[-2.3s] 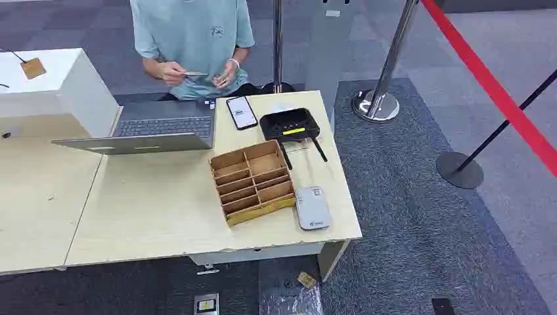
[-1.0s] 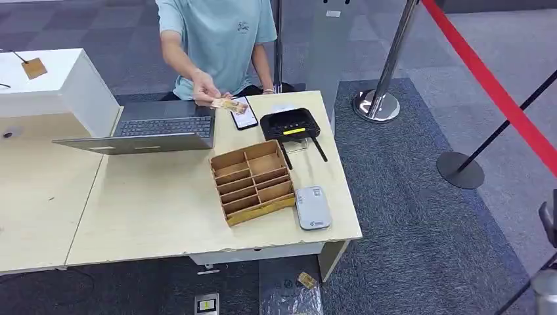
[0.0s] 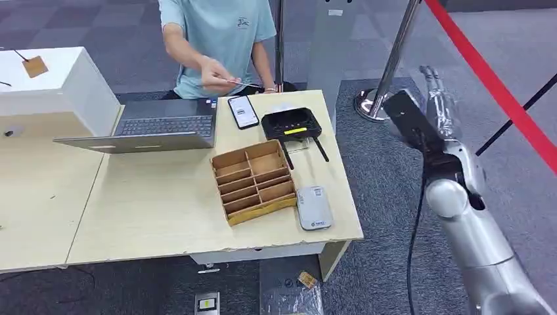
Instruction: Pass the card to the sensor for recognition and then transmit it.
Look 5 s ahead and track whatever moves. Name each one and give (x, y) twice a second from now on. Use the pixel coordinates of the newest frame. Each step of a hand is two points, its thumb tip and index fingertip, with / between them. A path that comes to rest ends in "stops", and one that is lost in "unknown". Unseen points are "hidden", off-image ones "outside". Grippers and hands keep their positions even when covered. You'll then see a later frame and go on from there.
tan card: (245, 84) (263, 88) (268, 120) (254, 140) (241, 147) (240, 149) (248, 151) (257, 153) (266, 156) (295, 177) (312, 192)
robot hand: (406, 106)/(424, 68) (303, 127)/(312, 80) (284, 150)/(277, 95) (262, 162)/(245, 105) (250, 166)/(231, 110) (249, 161)/(233, 118) (255, 159)/(244, 126) (262, 158)/(256, 134) (270, 157)/(269, 143) (295, 181)/(298, 167) (312, 198)/(316, 184)
human hand on the left: (236, 80)/(234, 85) (259, 84)/(262, 89) (262, 113)/(260, 120) (249, 131)/(242, 135) (236, 137)/(228, 139) (234, 137)/(225, 140) (241, 110)/(235, 114) (249, 75)/(249, 80) (258, 41)/(263, 47) (223, 75)/(227, 80) (203, 95)/(207, 99)
human hand on the right: (265, 90)/(269, 96) (264, 90)/(268, 96) (266, 90)/(270, 96) (268, 90)/(271, 96) (268, 90)/(272, 96) (268, 90)/(272, 96) (262, 91)/(266, 96) (255, 91)/(260, 96) (248, 91)/(253, 97) (236, 93)/(239, 98) (229, 94)/(229, 99)

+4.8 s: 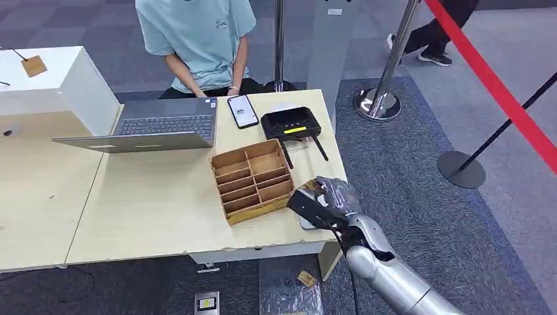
tan card: (312, 190) (313, 196) (315, 203) (320, 197) (324, 191) (326, 193) (327, 197) (325, 200) (322, 195) (318, 165) (304, 122)
robot hand: (311, 195)/(316, 181) (313, 201)/(317, 188) (315, 208)/(317, 194) (321, 202)/(324, 189) (326, 195)/(332, 183) (330, 196)/(336, 183) (331, 200)/(339, 187) (331, 203)/(338, 190) (328, 199)/(334, 186) (322, 170)/(328, 156) (308, 128)/(312, 113)

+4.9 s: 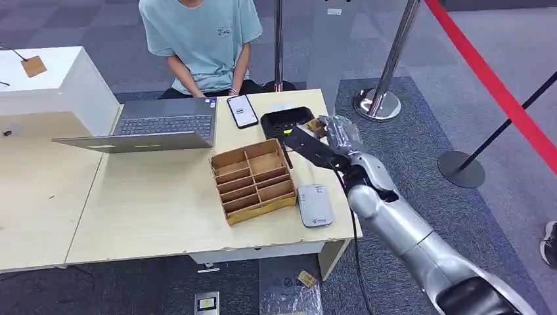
tan card: (312, 130) (272, 93) (255, 90) (261, 98) (259, 109) (254, 158) (261, 162) (265, 167) hidden hidden (265, 171)
robot hand: (316, 135)/(320, 120) (278, 99)/(278, 83) (260, 97)/(260, 80) (266, 102)/(264, 86) (266, 110)/(260, 89) (262, 119)/(250, 80) (254, 128)/(239, 85) (242, 146)/(226, 102) (241, 165)/(225, 125) (254, 176)/(242, 148) (264, 178)/(255, 154)
human hand on the left: (202, 95)/(206, 99) (213, 92)/(218, 97) (214, 63)/(219, 50) (251, 93)/(256, 97) (253, 108)/(252, 116) (252, 152)/(248, 159) (258, 157)/(267, 159) (261, 165)/(272, 168) (249, 132)/(263, 133) (222, 77)/(230, 72) (199, 79)/(204, 79)
human hand on the right: (230, 95)/(230, 100) (230, 93)/(229, 98) (245, 89)/(245, 96) (250, 90)/(251, 96) (250, 92)/(252, 97) (250, 91)/(252, 97) (250, 91)/(252, 97) (250, 91)/(253, 97) (249, 91)/(252, 97) (244, 91)/(245, 97) (242, 92)/(243, 97)

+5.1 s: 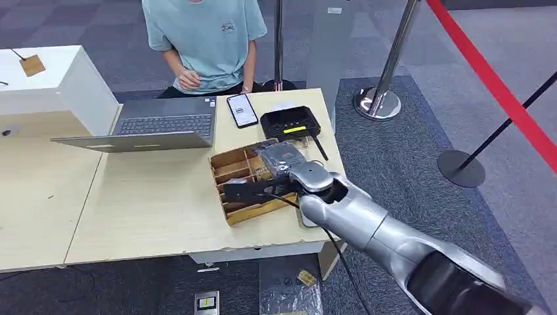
tan card: (265, 171) (265, 170) (265, 169) (265, 168) (266, 168) (268, 169) (268, 165) (262, 142) (257, 119) (265, 72) (270, 79)
robot hand: (265, 178)/(257, 154) (265, 176)/(258, 161) (263, 175)/(255, 161) (264, 174)/(258, 161) (265, 174)/(261, 162) (267, 175)/(263, 163) (267, 171)/(263, 158) (263, 148)/(258, 132) (259, 124)/(252, 105) (271, 81)/(263, 61) (274, 87)/(268, 69)
human hand on the left: (195, 83)/(199, 84) (177, 86)/(168, 91) (175, 103)/(164, 106) (180, 89)/(173, 93) (190, 83)/(188, 87) (200, 88)/(203, 93) (209, 93)/(216, 96) (214, 95)/(225, 91) (219, 97)/(233, 86) (223, 102)/(236, 97) (229, 109)/(245, 90)

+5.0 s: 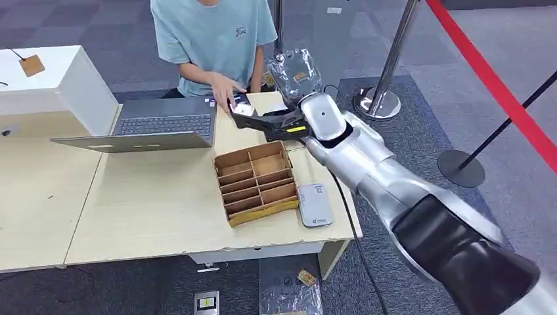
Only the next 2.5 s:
tan card: (270, 79) (275, 84) (276, 86) (267, 88) (253, 79) (244, 77)
robot hand: (274, 87)/(268, 69) (278, 90)/(272, 74) (279, 93)/(270, 76) (274, 99)/(262, 75) (272, 107)/(256, 71) (285, 121)/(279, 89)
human hand on the left: (229, 109)/(245, 90) (237, 104)/(248, 91) (270, 78)/(275, 108) (262, 84)/(266, 93) (251, 75)/(253, 83) (244, 74)/(240, 80)
human hand on the right: (251, 93)/(252, 98) (249, 93)/(251, 98) (252, 92)/(254, 98) (255, 91)/(256, 97) (253, 86)/(251, 92) (242, 77)/(237, 84)

